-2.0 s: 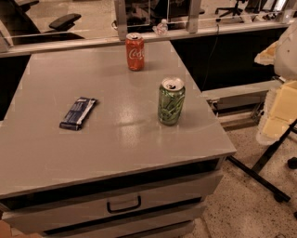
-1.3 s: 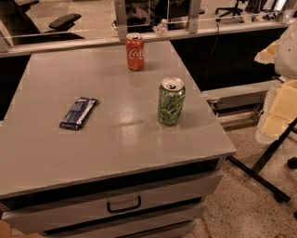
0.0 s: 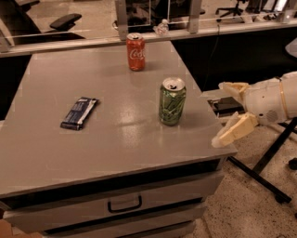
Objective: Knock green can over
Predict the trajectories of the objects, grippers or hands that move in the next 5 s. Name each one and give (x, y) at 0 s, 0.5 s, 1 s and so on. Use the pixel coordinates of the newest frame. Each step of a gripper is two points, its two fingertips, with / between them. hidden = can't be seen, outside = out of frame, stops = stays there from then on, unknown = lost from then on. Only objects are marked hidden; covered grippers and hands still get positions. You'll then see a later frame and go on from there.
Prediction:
green can: (171, 101) (171, 101) (171, 101) (171, 101) (171, 101) (164, 101) (155, 99) (146, 90) (139, 86) (139, 83) (140, 78)
robot gripper: (220, 86)/(214, 144) (212, 88)/(205, 144) (205, 87)/(198, 142) (195, 84)/(189, 140) (179, 80)/(174, 139) (160, 86)/(153, 127) (148, 85)/(140, 115) (138, 76)/(135, 108) (129, 75)/(132, 109) (127, 73)/(135, 106) (126, 70)/(138, 101)

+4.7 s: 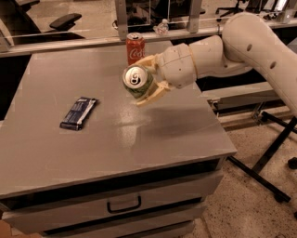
green can: (139, 82) (140, 76) (141, 69) (142, 67) (143, 59) (132, 56) (131, 65) (134, 79) (141, 92) stops
robot gripper: (126, 72)/(135, 105) (126, 69)/(139, 99) (125, 66)/(143, 93) (125, 65)/(145, 90) (125, 59)/(151, 81) (117, 59)/(144, 74) (116, 69)/(143, 80) (119, 84)/(147, 92) (127, 98)/(154, 105) stops

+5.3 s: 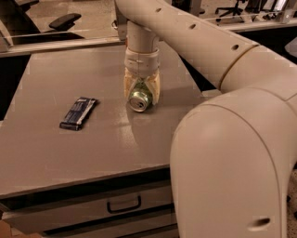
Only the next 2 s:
robot gripper: (127, 99)/(155, 104) (127, 99)/(155, 104) (123, 99)/(162, 104) (110, 84)/(171, 97) (112, 69)/(176, 88)

